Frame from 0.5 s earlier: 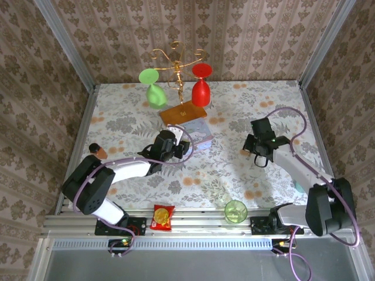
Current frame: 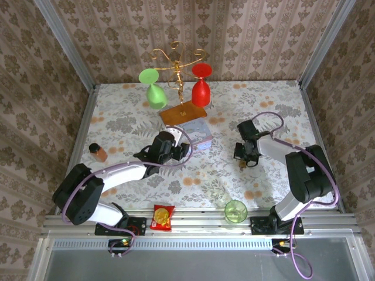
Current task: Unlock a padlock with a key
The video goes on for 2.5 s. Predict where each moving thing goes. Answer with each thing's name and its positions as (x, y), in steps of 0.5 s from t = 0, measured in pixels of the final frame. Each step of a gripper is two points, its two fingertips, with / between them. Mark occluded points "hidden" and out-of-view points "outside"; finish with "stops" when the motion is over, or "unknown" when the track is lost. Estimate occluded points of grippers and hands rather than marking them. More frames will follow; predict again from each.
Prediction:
robot's left gripper: (175, 137)/(187, 142) (173, 143)/(191, 151) (160, 144)/(180, 149) (135, 139)/(157, 140) (100, 136)/(121, 132) (108, 135)/(129, 132)
robot's right gripper: (241, 155)/(241, 155) (236, 154)/(239, 154) (235, 145)/(241, 145) (244, 125)/(263, 127) (261, 125)/(281, 126) (257, 128)/(277, 130)

